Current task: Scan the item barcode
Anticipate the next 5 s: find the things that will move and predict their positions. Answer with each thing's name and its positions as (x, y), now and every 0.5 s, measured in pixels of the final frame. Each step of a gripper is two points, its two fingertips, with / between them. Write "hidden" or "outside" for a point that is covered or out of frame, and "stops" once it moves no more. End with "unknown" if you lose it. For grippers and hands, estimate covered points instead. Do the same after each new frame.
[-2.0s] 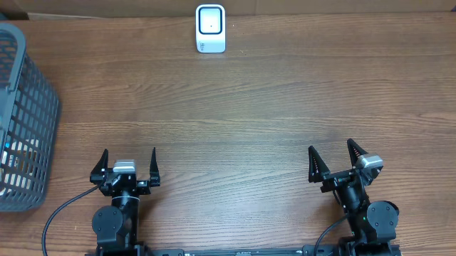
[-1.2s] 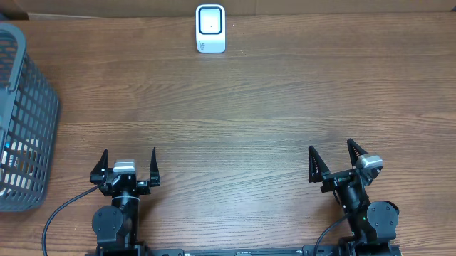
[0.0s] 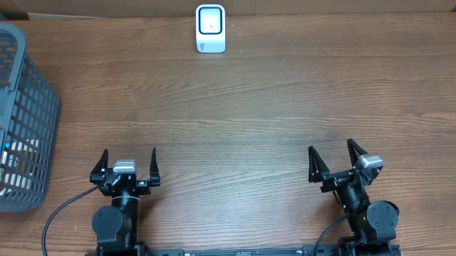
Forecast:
robot's left gripper: (107, 151)/(148, 150) (107, 150)/(148, 150) (109, 150)/(149, 150) (103, 143)/(146, 143) (110, 94)/(153, 100) (104, 53)/(149, 57) outside outside outside outside/(10, 143) (0, 162)/(5, 154)

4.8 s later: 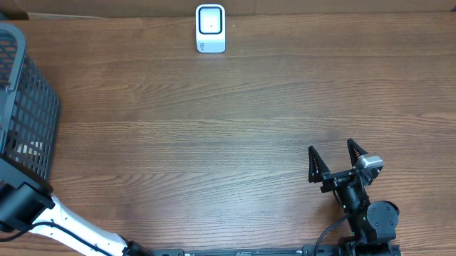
brown and white snack pouch: (13, 162) (13, 164) (13, 158) (13, 149) (13, 141) (7, 129) (1, 117) (11, 36) (178, 63) (202, 92) (222, 118)
robot's left gripper: outside/(9, 147) (4, 160)/(4, 159) outside outside (13, 148)/(34, 122) (27, 135)/(28, 134) outside outside (188, 56)/(188, 56) (217, 102)/(217, 102) (228, 113)/(260, 107)

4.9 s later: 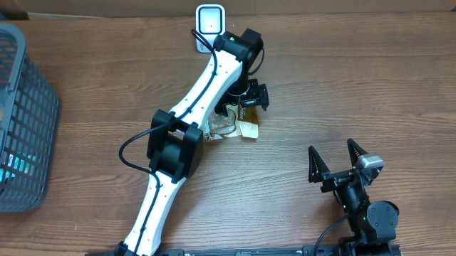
small teal tissue pack: hidden hidden hidden hidden hidden hidden hidden hidden (69, 59) (172, 107) (177, 134)
crinkled teal packet: (16, 167) (16, 167) (16, 167) (16, 167) (16, 167) hidden hidden hidden hidden (6, 185) (6, 185)
robot's left gripper: (228, 114)/(260, 108) (174, 53)/(213, 42) outside outside (0, 164)/(11, 138) (17, 175)/(27, 152) (24, 166)/(24, 166) outside (94, 51)/(95, 51) (175, 109)/(176, 109) (168, 130)/(186, 126)

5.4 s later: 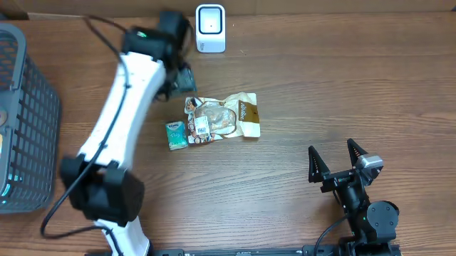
crinkled teal packet: (6, 185) hidden (6, 185) hidden hidden hidden hidden (119, 55) (131, 79) (145, 109) (154, 127)
robot's left gripper: (159, 96)/(185, 89) outside/(15, 87) outside outside/(3, 168) outside/(3, 174) (1, 189)/(1, 189) outside (90, 54)/(90, 53) (164, 117)/(164, 117) (148, 126)/(181, 123) (110, 42)/(153, 32)

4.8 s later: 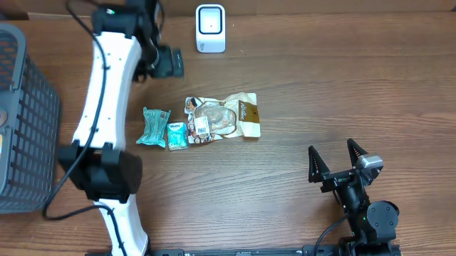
small orange tissue pack: (0, 144) hidden hidden (0, 144) hidden hidden hidden hidden hidden (183, 107) (211, 130)
robot's left gripper: (141, 79)/(178, 74) outside/(5, 40) outside outside outside/(4, 136) outside/(3, 137) outside outside (84, 64)/(84, 64) (205, 117)/(206, 117) (215, 129)/(237, 132)

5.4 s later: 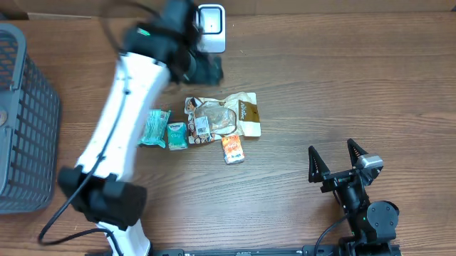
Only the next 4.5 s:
bottle with pale grey cap: (1, 117) hidden hidden (1, 117) (1, 117) (1, 117) hidden hidden hidden (95, 9)
robot's left gripper: (180, 74)/(216, 74) outside/(24, 25) outside outside outside outside outside outside outside outside

